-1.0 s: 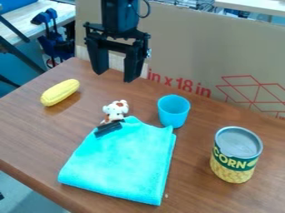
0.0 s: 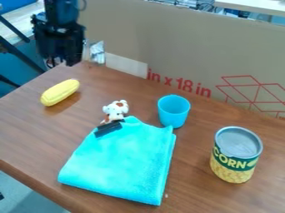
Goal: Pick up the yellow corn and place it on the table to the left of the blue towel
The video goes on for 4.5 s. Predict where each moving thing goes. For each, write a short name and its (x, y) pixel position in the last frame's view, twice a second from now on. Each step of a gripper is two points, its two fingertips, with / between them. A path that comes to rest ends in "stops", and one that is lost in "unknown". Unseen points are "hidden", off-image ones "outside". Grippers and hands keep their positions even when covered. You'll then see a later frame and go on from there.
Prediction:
yellow toy corn cob: (60, 92) (60, 92) (61, 93) (61, 93) (61, 94) (57, 92) (42, 85) (44, 104) (59, 136) (59, 137)
robot gripper: (50, 60)/(71, 65) (43, 66)/(61, 74) (44, 77)/(60, 84) (54, 90)/(70, 96) (51, 92)/(67, 97) (48, 91)/(63, 96) (33, 84)/(50, 88) (37, 101)/(56, 107) (52, 133)/(69, 141) (52, 134)/(69, 142)

